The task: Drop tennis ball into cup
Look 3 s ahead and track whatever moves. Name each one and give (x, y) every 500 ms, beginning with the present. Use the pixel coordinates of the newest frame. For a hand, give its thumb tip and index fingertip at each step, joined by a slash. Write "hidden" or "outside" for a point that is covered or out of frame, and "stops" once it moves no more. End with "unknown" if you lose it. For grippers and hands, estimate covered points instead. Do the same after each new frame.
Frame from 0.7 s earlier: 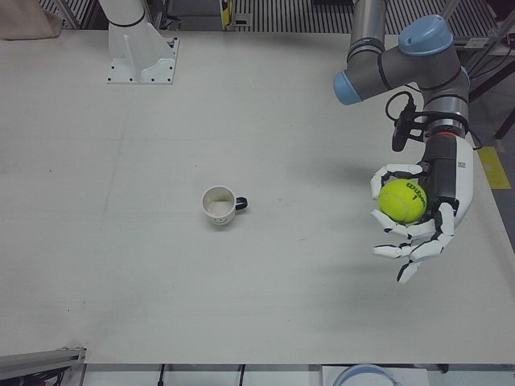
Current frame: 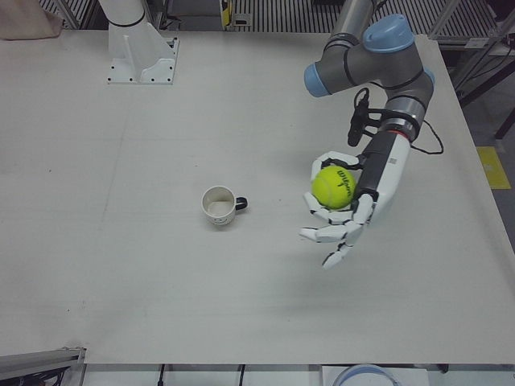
yellow tennis ball: (334, 187) (266, 182) (220, 181) (220, 192) (220, 202) (220, 208) (220, 208)
robot hand: (314, 183)/(305, 195) (255, 172)/(243, 185) (216, 166)/(201, 186) (215, 171)/(202, 208) (215, 177)/(202, 231) (272, 189)/(274, 259) (340, 199)/(358, 277)

